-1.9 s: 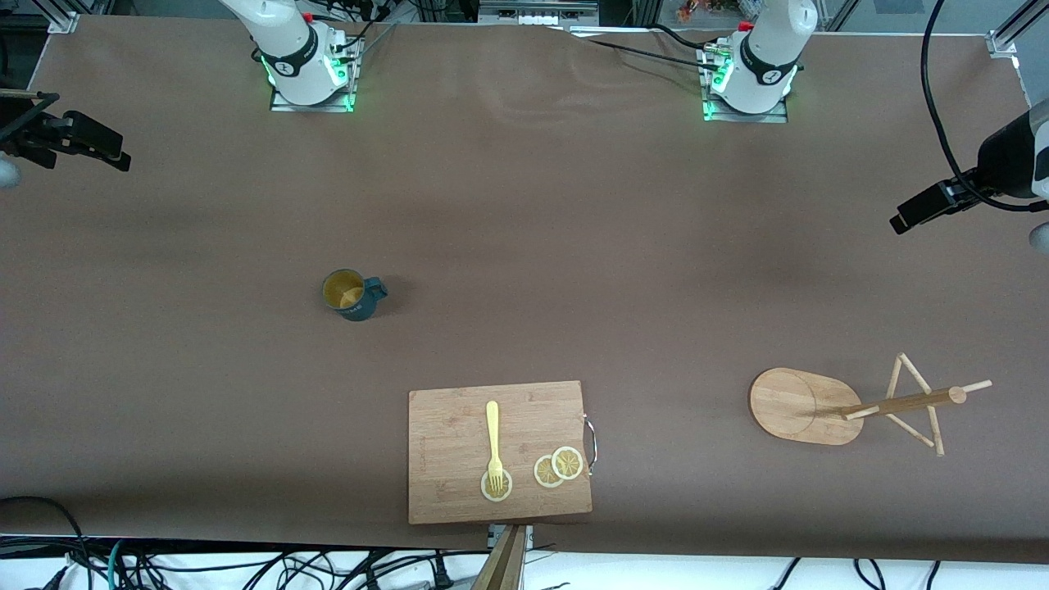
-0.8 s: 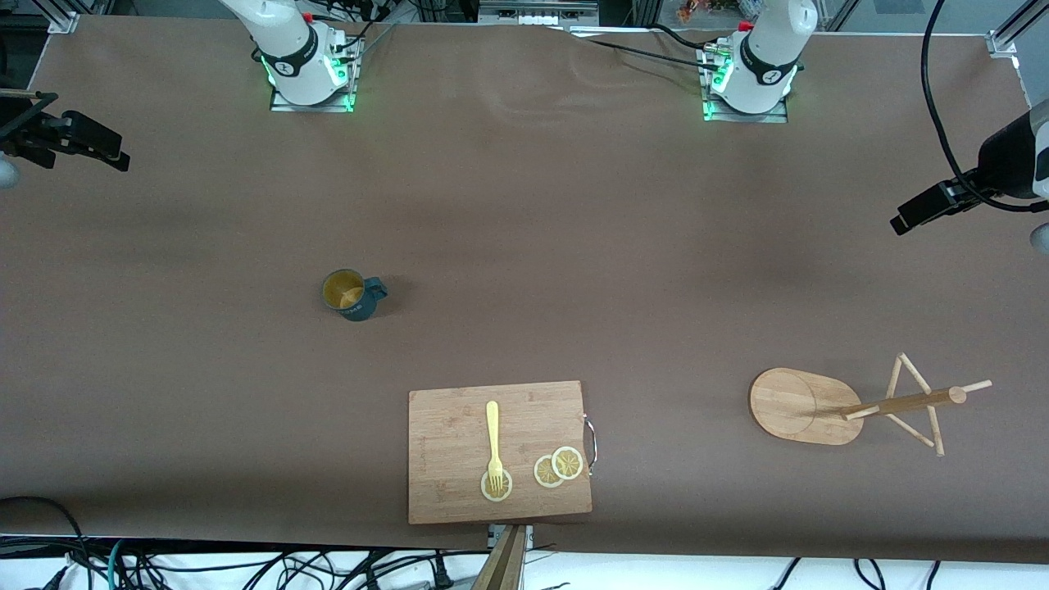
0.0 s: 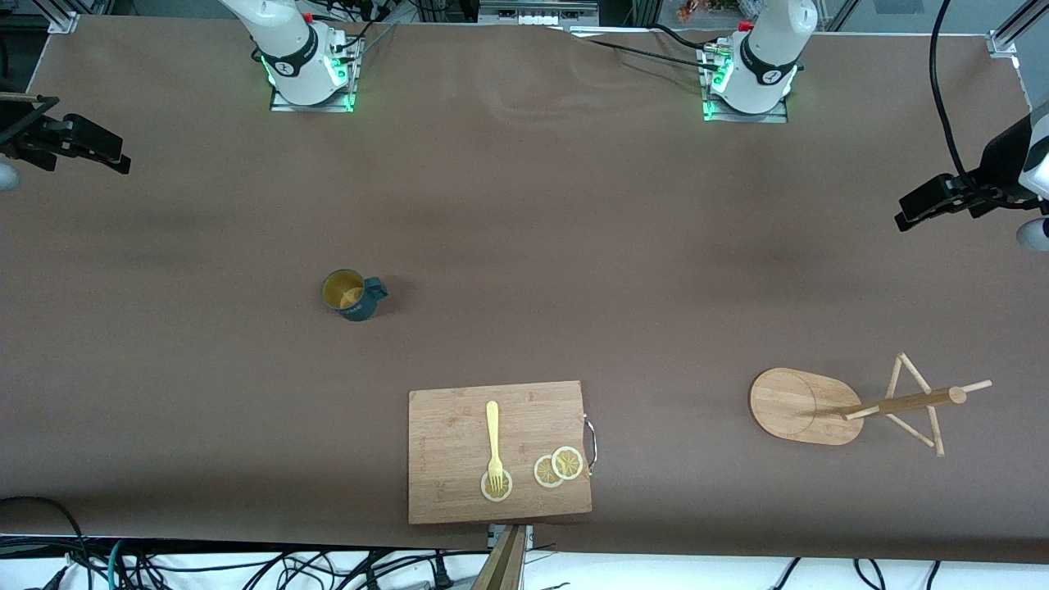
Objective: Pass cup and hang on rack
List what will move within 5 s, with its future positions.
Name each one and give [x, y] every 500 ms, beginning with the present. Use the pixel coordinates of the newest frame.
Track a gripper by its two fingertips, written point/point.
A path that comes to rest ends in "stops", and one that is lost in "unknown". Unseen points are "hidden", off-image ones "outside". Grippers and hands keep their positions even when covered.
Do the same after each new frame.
teal cup with yellow inside: [351, 295] [351, 295] [351, 295] [351, 295] [351, 295] [350, 295] [348, 293] [351, 294] [389, 301] [477, 290] [540, 273]
robot's right gripper: [56, 165]/[125, 167] [63, 181]/[130, 183] [128, 234]/[187, 234] [193, 271]/[248, 271] [269, 286]/[315, 286] [291, 284]/[335, 283] [309, 290]/[333, 290] [321, 294]/[323, 294] [359, 300]/[361, 300] [455, 284]/[457, 285] [521, 267]/[522, 267]

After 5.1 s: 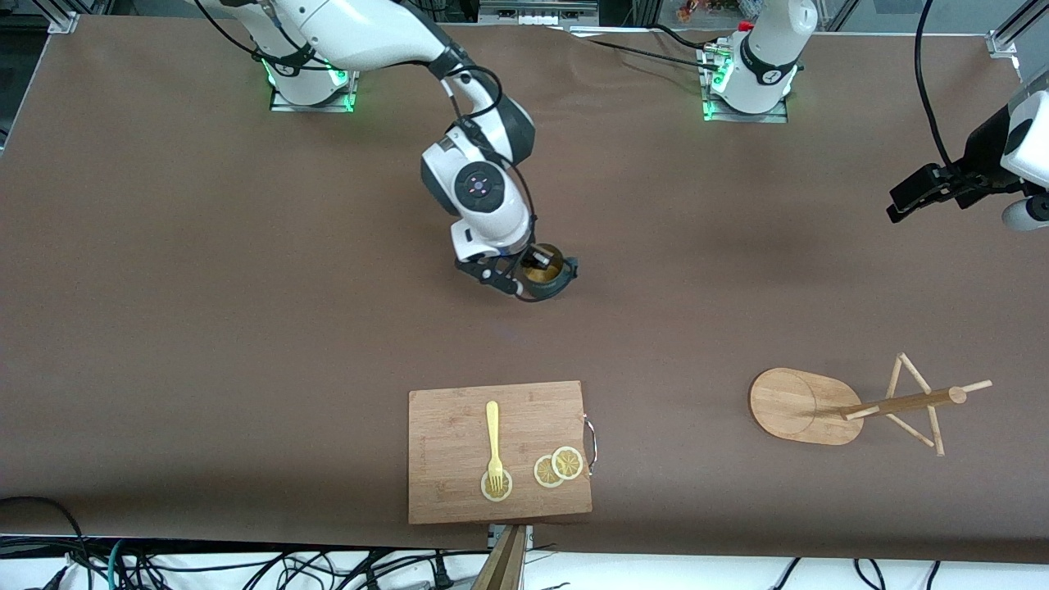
teal cup with yellow inside: [547, 270] [577, 255] [585, 251] stops
robot's left gripper: [892, 215]/[954, 202] [893, 215]/[954, 202] [892, 215]/[953, 202] [891, 216]/[952, 203] [872, 231]/[932, 219] [840, 218]/[900, 209] [817, 215]/[871, 214] [764, 212]/[811, 220] [739, 202]/[768, 235] [708, 202]/[718, 245] [664, 208]/[668, 249]
robot's right gripper: [527, 262]/[529, 263] [559, 246]/[561, 247] [564, 242]/[569, 245] [554, 224]/[586, 242] [502, 227]/[549, 245] [315, 254]/[373, 262] [121, 254]/[182, 254] [51, 193]/[119, 194] [41, 178]/[111, 180] [56, 181]/[125, 181] [58, 182]/[127, 182]

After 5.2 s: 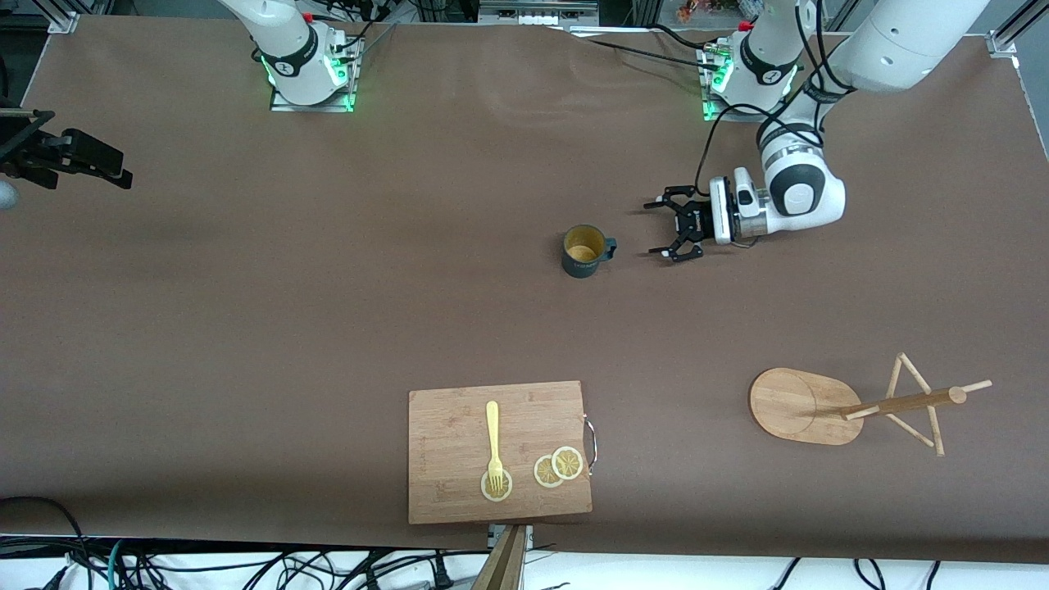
teal cup with yellow inside: [585, 251] [585, 251] [585, 251] [585, 251] [585, 252] [615, 272] [685, 270] [789, 259] [854, 285] [877, 322] [892, 339]
robot's left gripper: [644, 210]/[649, 251] [620, 227]/[628, 267] [606, 238]/[614, 277] [603, 247]/[608, 271] [603, 257]/[604, 265] [631, 274]/[634, 283] [689, 271]/[692, 281] [799, 245]/[796, 255] [864, 271]/[857, 278] [874, 308]/[863, 312] [895, 321]/[882, 323]

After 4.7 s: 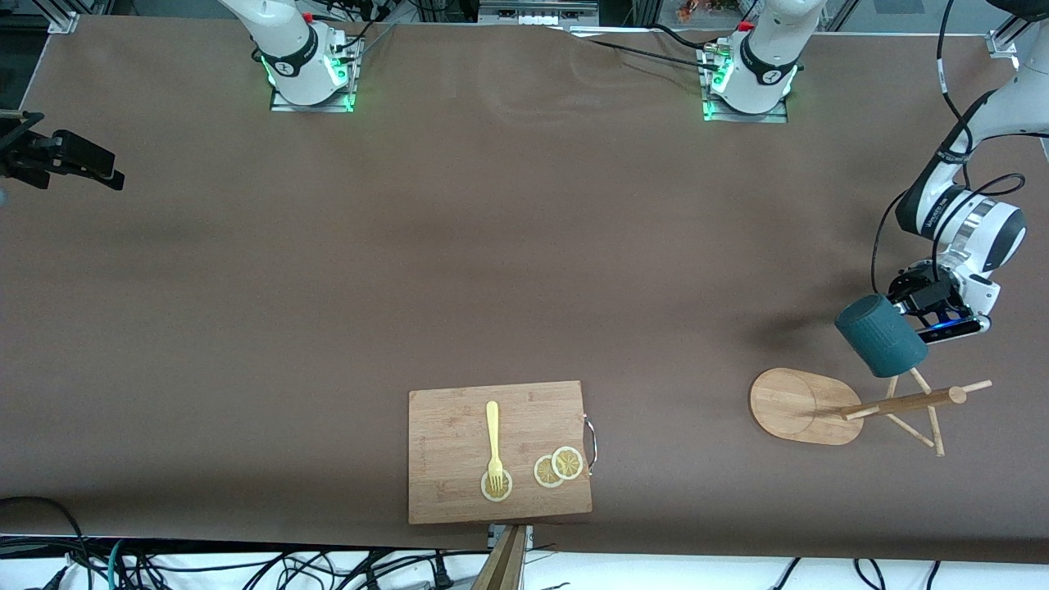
teal cup with yellow inside: [882, 334] [899, 342] [892, 346] [888, 350] [893, 353] [896, 360] stops
robot's left gripper: [881, 317]/[870, 320] [900, 322]/[888, 324] [897, 327]/[885, 328] [892, 330]/[879, 331] [898, 332]/[886, 333] [913, 339]/[894, 339] [954, 325]/[905, 327] [1015, 265]/[992, 280] [1037, 189]/outside [939, 167]/[996, 163] [895, 199]/[949, 182]

